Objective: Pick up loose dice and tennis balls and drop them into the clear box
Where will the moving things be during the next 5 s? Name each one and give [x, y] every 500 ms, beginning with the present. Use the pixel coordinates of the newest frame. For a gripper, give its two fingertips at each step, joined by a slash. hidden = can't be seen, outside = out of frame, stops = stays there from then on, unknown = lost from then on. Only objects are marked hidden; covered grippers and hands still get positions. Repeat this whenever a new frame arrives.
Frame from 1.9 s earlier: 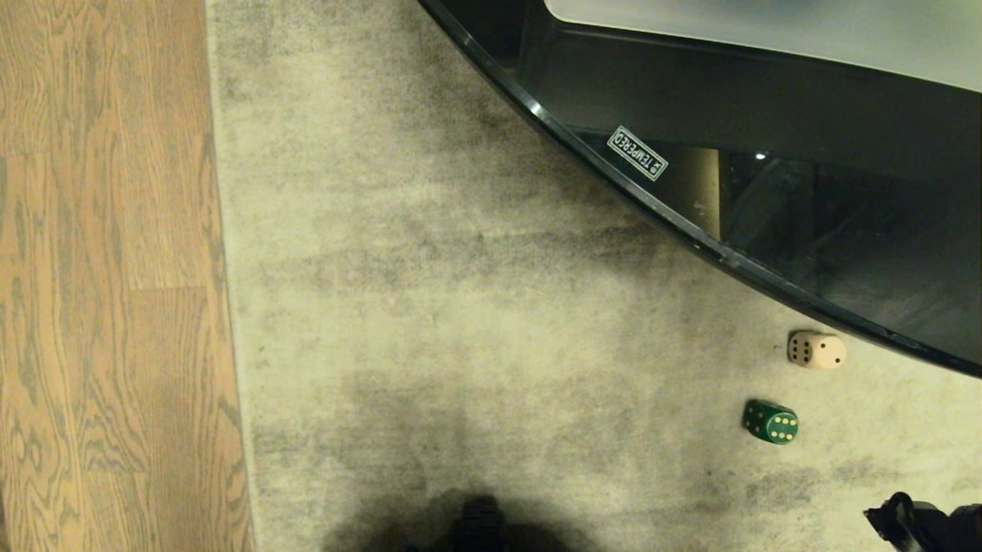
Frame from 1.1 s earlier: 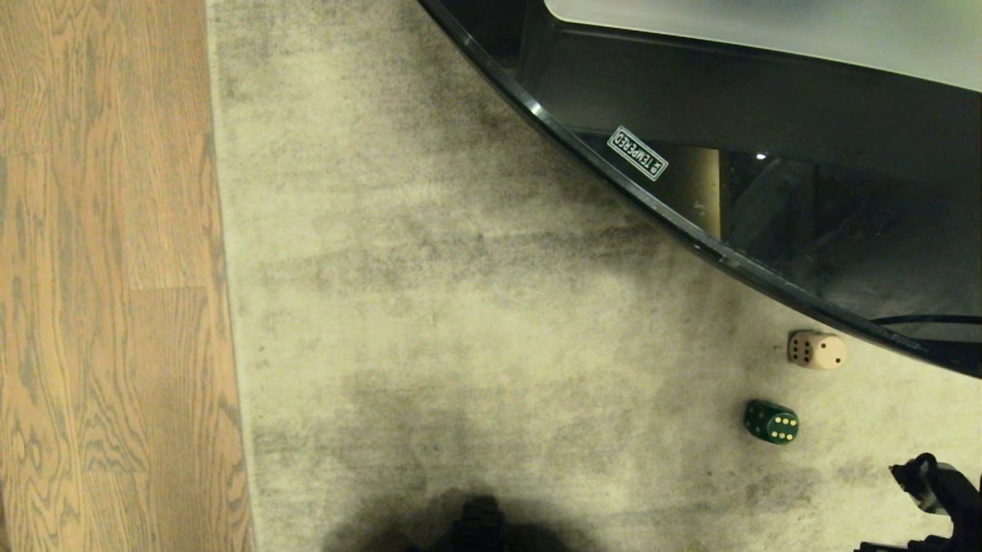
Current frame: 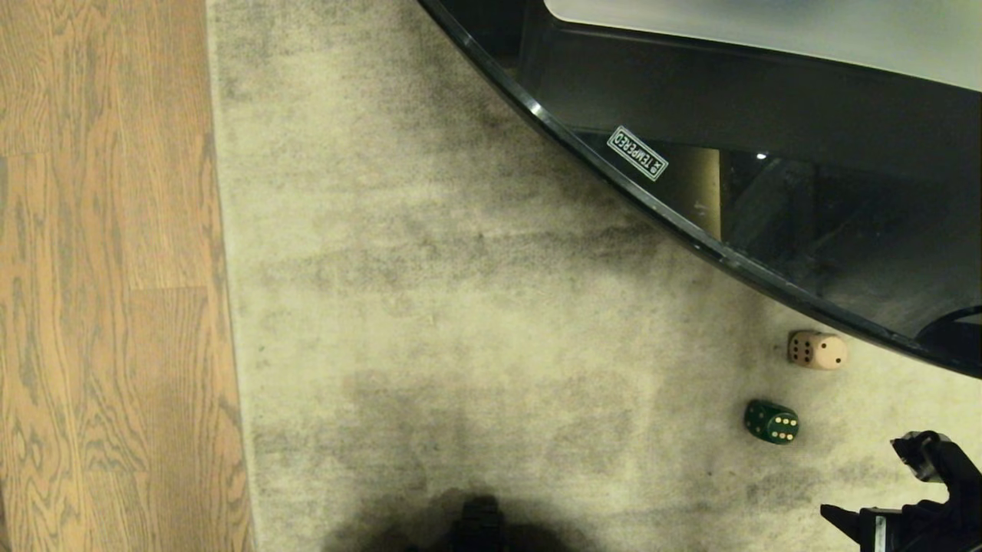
green die: [770, 422] [770, 421] [767, 420] [762, 417] [756, 411] [755, 408] [757, 408] [759, 408] [760, 407] [763, 401] [763, 364]
robot's right gripper: [835, 505]/[887, 513] [820, 505]/[890, 513] [812, 495]/[887, 502] [797, 483]/[870, 489] [775, 473]/[842, 474] [767, 473]/[833, 477] [765, 479]/[830, 482] [770, 481]/[836, 483] [773, 478]/[840, 480] [773, 475]/[841, 476] [774, 468]/[841, 469]

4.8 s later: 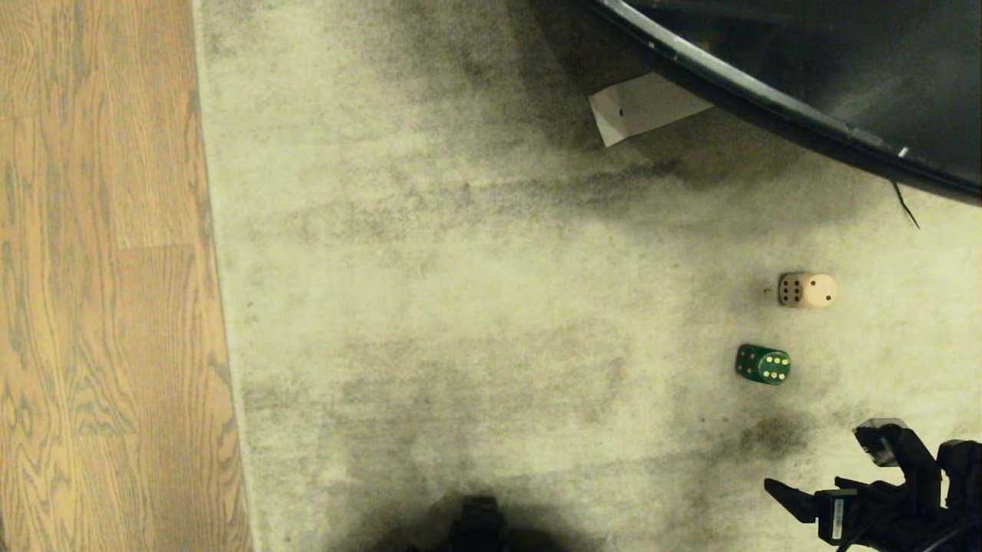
green die: [763, 365] [764, 363] [764, 362] [764, 362] [764, 362] [764, 362] [764, 362] [764, 362] [766, 362] [769, 363] [781, 373]
robot's right gripper: [773, 475]/[841, 477] [775, 453]/[842, 453] [767, 427]/[833, 429] [754, 405]/[816, 408] [753, 388]/[815, 391] [744, 375]/[805, 377] [736, 370]/[796, 372] [737, 359]/[796, 363] [741, 359]/[792, 362] [752, 363]/[781, 365] [762, 371]/[793, 373]

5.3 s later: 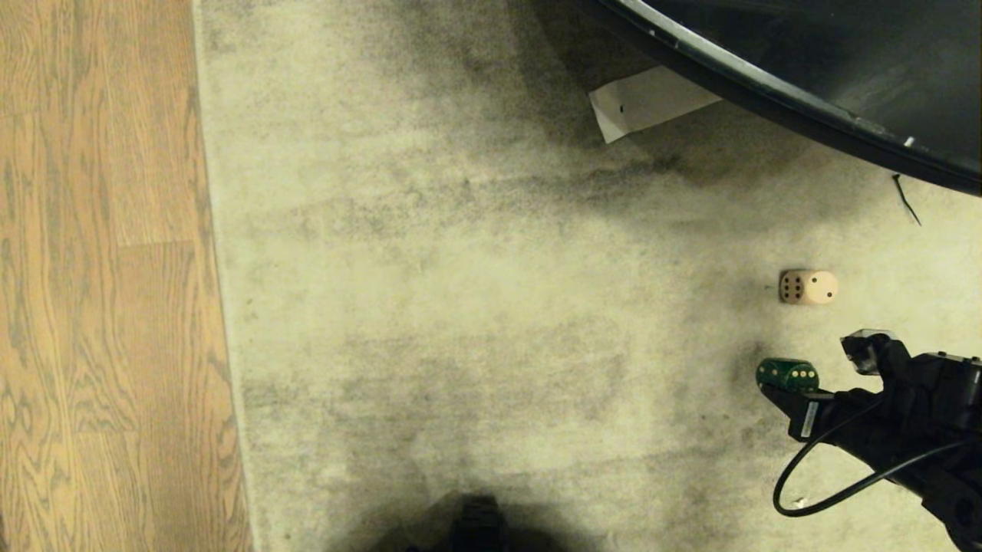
green die: [787, 379] [833, 344] [881, 330] [900, 353] [892, 387] [880, 450] [922, 376] [963, 301] [980, 259] [980, 245] [980, 239]
robot's right gripper: [772, 382]/[804, 384] [810, 363]/[846, 366] [900, 334]/[943, 340] [934, 338]/[978, 345] [919, 373]/[962, 378] [898, 470]/[941, 472] [935, 512]/[980, 512] outside outside outside outside

